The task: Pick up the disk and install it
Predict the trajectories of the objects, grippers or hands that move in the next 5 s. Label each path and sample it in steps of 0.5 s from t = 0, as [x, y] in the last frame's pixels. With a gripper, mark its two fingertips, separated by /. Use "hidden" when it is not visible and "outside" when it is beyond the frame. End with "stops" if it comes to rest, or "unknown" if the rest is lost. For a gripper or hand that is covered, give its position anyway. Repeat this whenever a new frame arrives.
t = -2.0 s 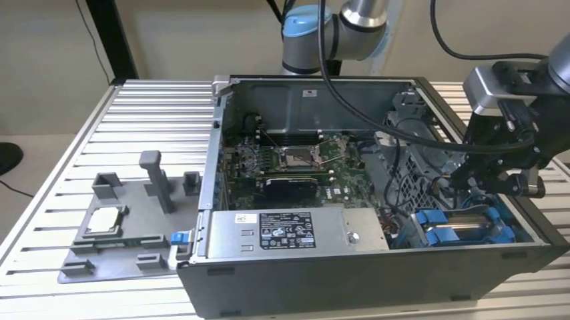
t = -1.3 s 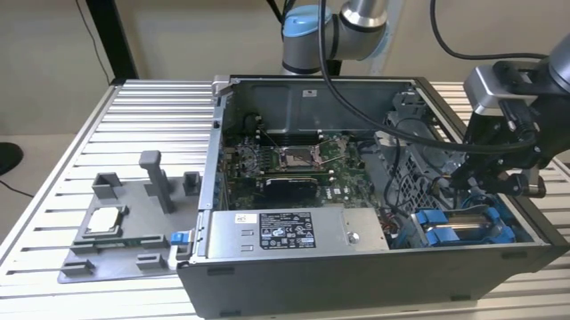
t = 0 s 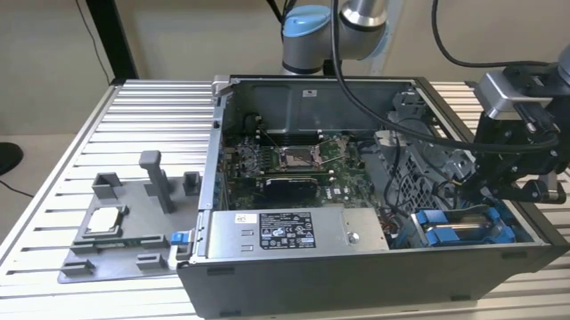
gripper: [472, 192]/[472, 192] [473, 195]/[473, 195] [474, 196]/[474, 196] [476, 199]/[476, 199] [476, 202]/[476, 202] stops

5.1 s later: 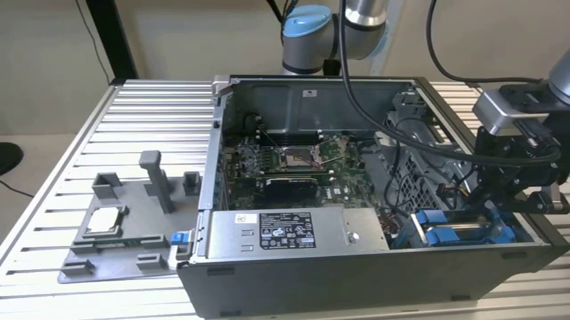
gripper: [476, 206]/[476, 206] [476, 207]/[476, 207] [475, 208]/[475, 208] [475, 210]/[475, 210] [474, 212]/[474, 212] [474, 212]/[474, 212] [464, 182]/[496, 235] [469, 176]/[503, 229] [476, 165]/[513, 219] [478, 164]/[515, 218] [489, 164]/[528, 217]

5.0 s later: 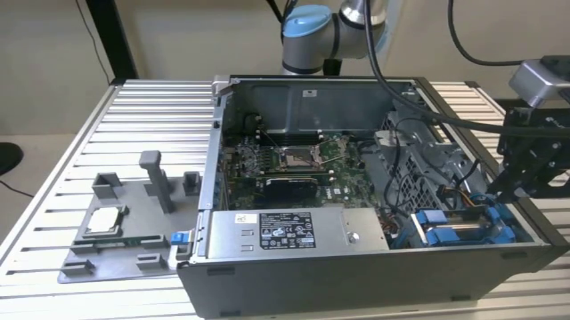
gripper: [489, 164]/[528, 217] [502, 163]/[544, 216] [511, 163]/[554, 216] [511, 163]/[554, 216] [506, 162]/[547, 215] [504, 160]/[543, 213] [503, 159]/[542, 212] [503, 159]/[542, 212] [503, 159]/[542, 212] [502, 158]/[539, 211] [501, 158]/[535, 210]

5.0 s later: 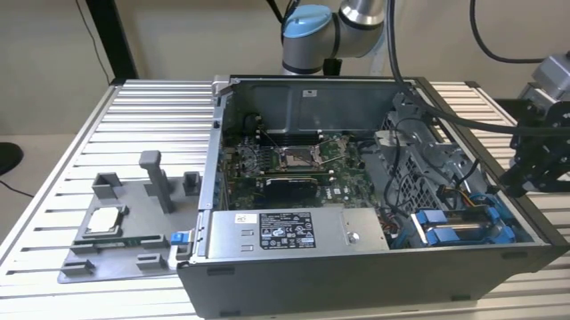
gripper: [501, 158]/[535, 210] [500, 158]/[531, 210] [498, 157]/[527, 209] [494, 155]/[521, 206] [494, 156]/[521, 207] [493, 157]/[520, 208] [492, 157]/[520, 208] [498, 186]/[498, 186] [500, 184]/[500, 184] [495, 182]/[495, 182] [486, 185]/[486, 185]

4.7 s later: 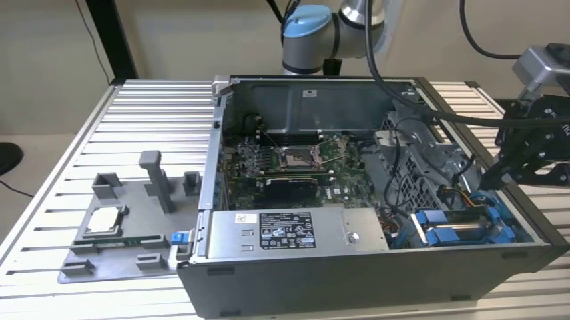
gripper: [491, 183]/[491, 183] [483, 186]/[483, 186] [478, 189]/[478, 189] [479, 195]/[479, 195] [475, 201]/[475, 201] [471, 202]/[471, 202] [470, 199]/[470, 199] [471, 201]/[471, 201] stops

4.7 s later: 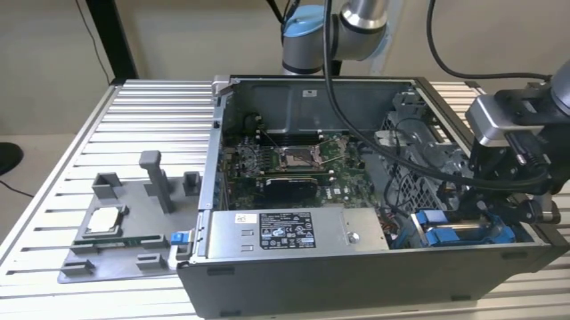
gripper: [469, 205]/[469, 205] [470, 205]/[470, 205] [469, 205]/[469, 205] [468, 206]/[468, 206] [468, 207]/[468, 207] [467, 208]/[467, 208] [465, 209]/[465, 209] [464, 210]/[464, 210] [463, 211]/[463, 211] [463, 211]/[463, 211] [458, 177]/[484, 235]

